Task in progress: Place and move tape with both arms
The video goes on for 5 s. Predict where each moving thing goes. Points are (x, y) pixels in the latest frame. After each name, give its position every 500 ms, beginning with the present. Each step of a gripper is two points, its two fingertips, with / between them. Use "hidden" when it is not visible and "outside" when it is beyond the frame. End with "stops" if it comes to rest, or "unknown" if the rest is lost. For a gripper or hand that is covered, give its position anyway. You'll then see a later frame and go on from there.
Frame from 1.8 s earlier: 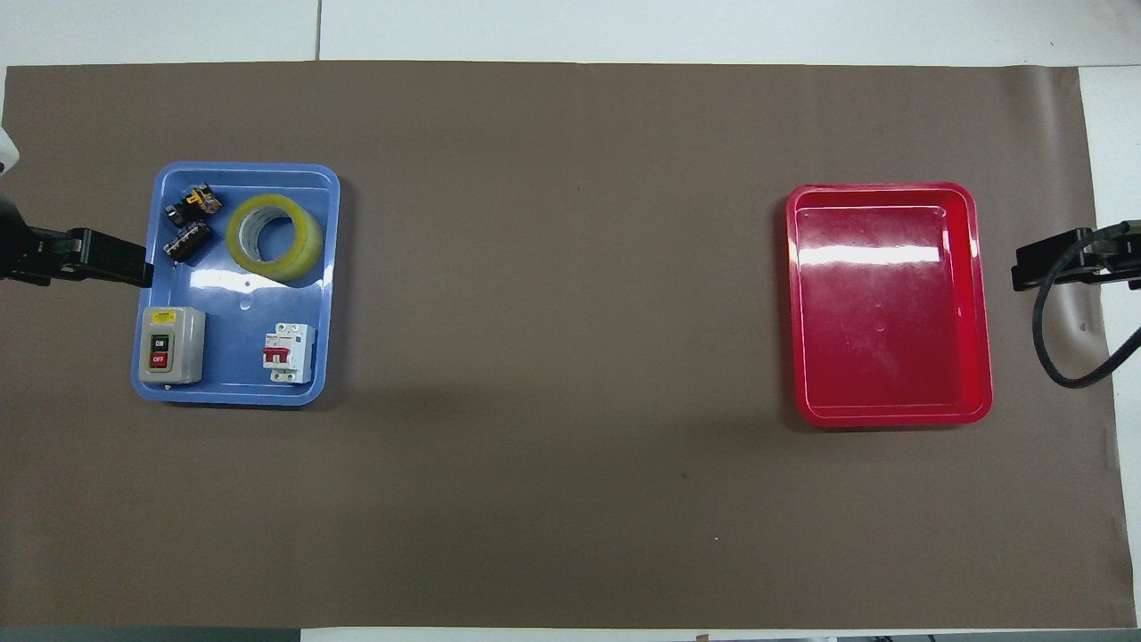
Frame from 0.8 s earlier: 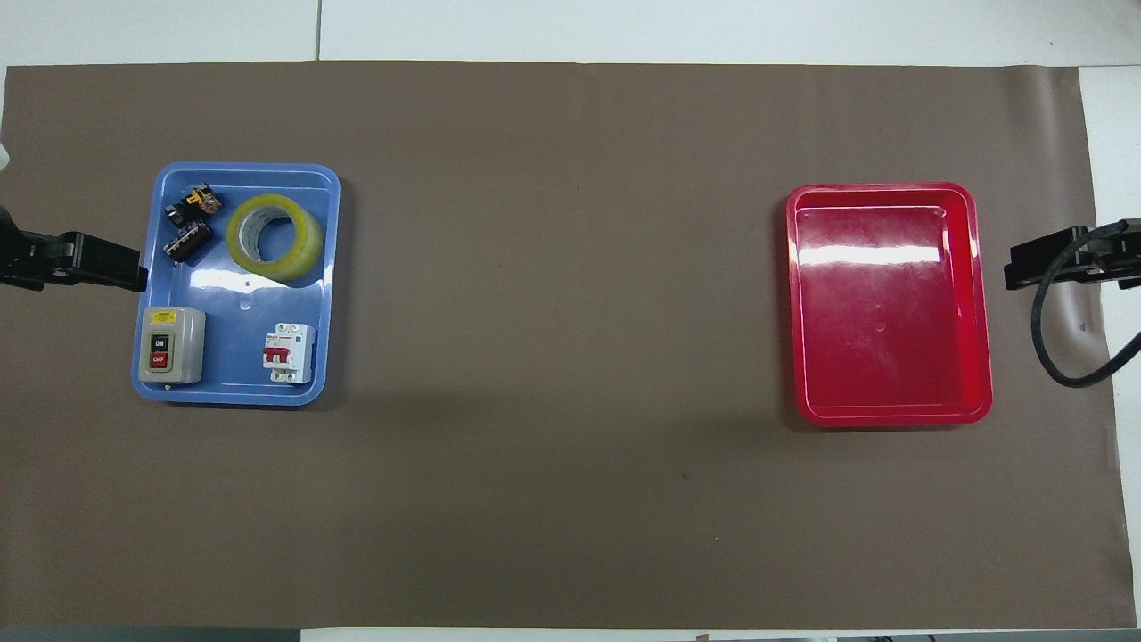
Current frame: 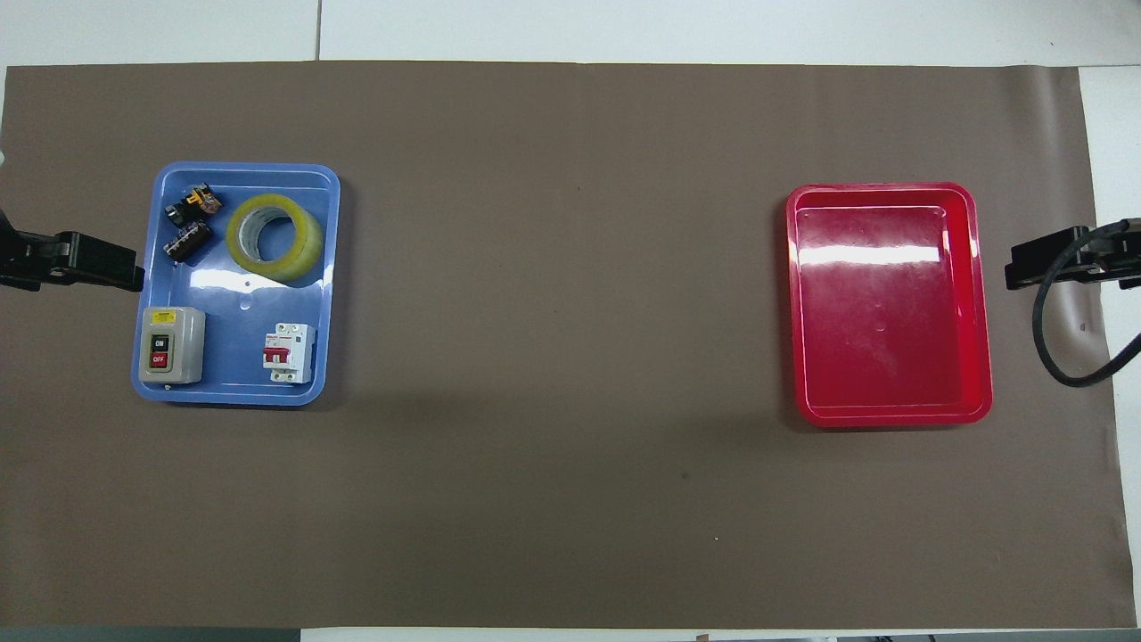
yellow tape roll: (275, 237) (275, 237) (275, 237) (275, 237) (275, 237) (275, 237) (276, 236) (262, 237) (292, 246) (425, 251) (520, 271)
robot's left gripper: (131, 278)/(33, 278) (129, 277)/(32, 278) (145, 249)/(51, 250) (205, 225)/(130, 229) (246, 218)/(180, 221) (264, 222)/(201, 225) (265, 230)/(224, 233) (236, 234)/(222, 235) (234, 246)/(218, 247) (396, 251)/(380, 255) (502, 275)/(488, 278)

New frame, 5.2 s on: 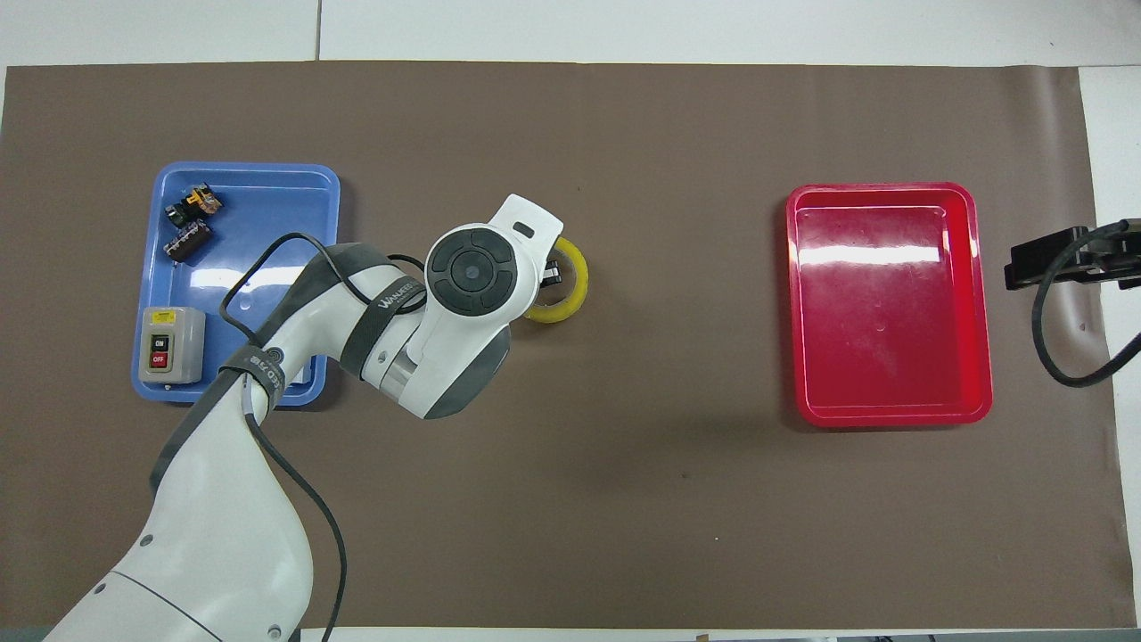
yellow tape roll: (544, 280) (552, 295) (553, 296) (553, 296) (553, 296) (553, 296) (553, 296) (553, 296) (553, 296) (555, 295) (593, 273)
robot's left gripper: (518, 279)/(504, 283) (528, 291)/(514, 295) (545, 290)/(495, 303) (485, 258)/(418, 282) (345, 231)/(269, 254) (188, 253)/(103, 268) (121, 258)/(30, 274) (133, 275)/(41, 288) (140, 278)/(47, 290) (139, 278)/(46, 289) (125, 274)/(30, 283)
robot's right gripper: (1122, 275)/(1015, 276) (1122, 275)/(1015, 276) (1122, 275)/(1015, 276) (1086, 264)/(982, 268) (864, 248)/(769, 254) (683, 253)/(604, 259) (623, 259)/(556, 267) (613, 280)/(552, 296) (610, 279)/(563, 293) (601, 285)/(571, 294) (615, 265)/(601, 269)

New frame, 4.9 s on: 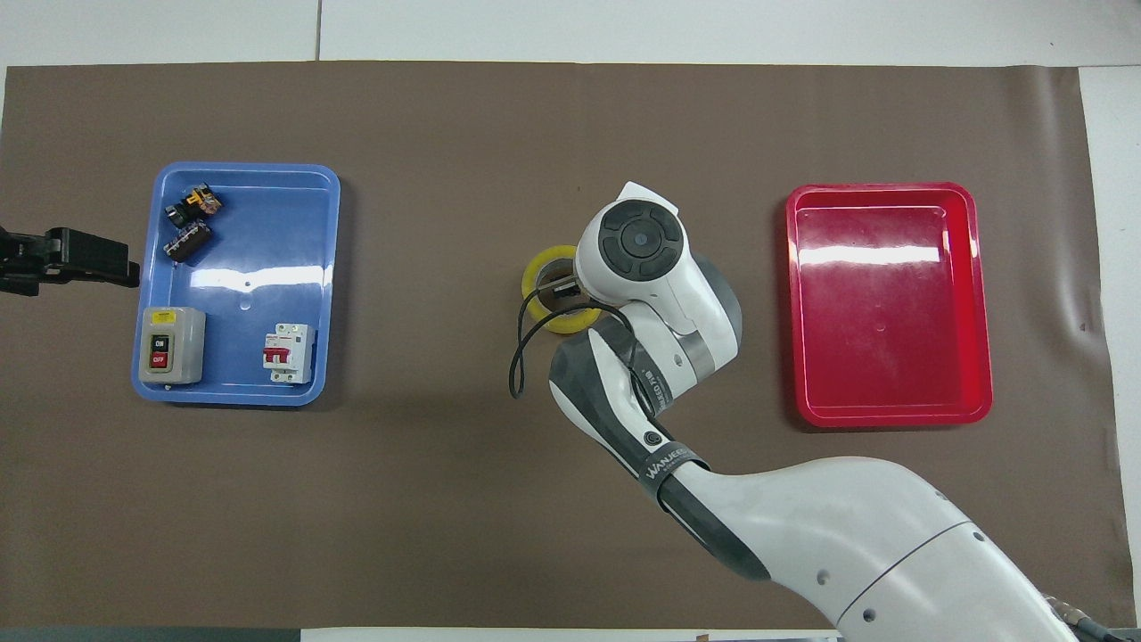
yellow tape roll: (565, 289) (682, 225) (841, 233) (892, 288) (890, 300) (885, 303) stops
robot's right gripper: (603, 279)/(589, 283) (722, 217)/(706, 219) (888, 223)/(871, 227) (929, 276)/(915, 281) (926, 285)/(912, 290) (920, 288)/(906, 293) (940, 269)/(896, 285) (973, 228)/(902, 243) (1009, 240)/(919, 243) (1102, 255)/(994, 249) (1085, 257)/(977, 253)

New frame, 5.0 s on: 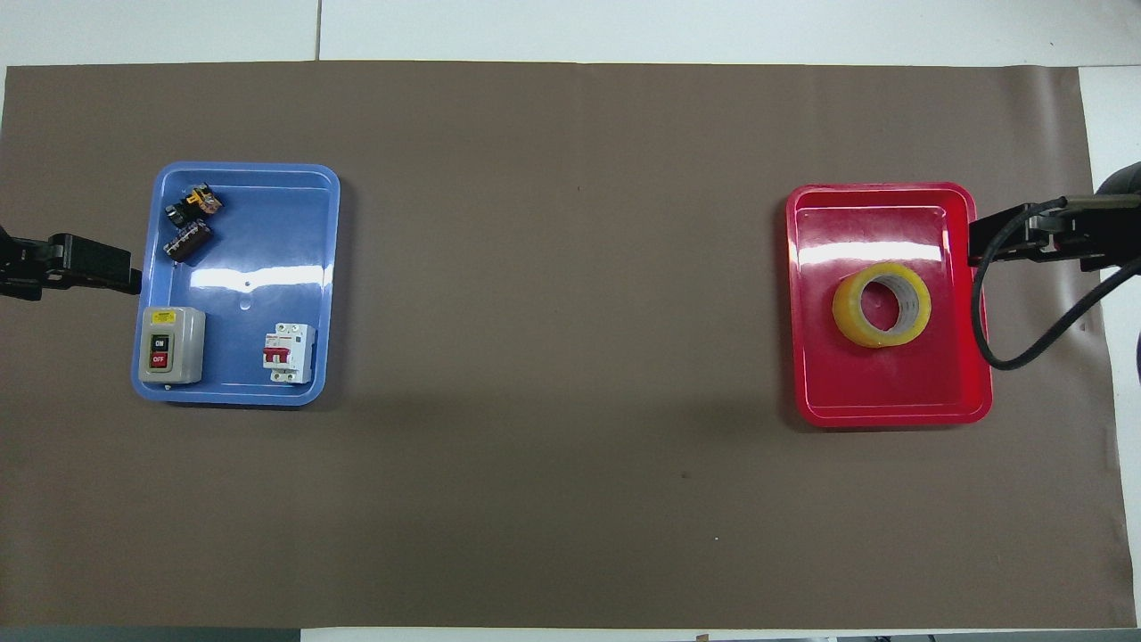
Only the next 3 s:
robot's right gripper: (1084, 257)/(976, 253) (1074, 268)/(966, 265) (1082, 268)/(973, 265) (1083, 276)/(974, 273) (1087, 279)/(977, 276) (1089, 281)/(980, 277) (1103, 278)/(995, 276)

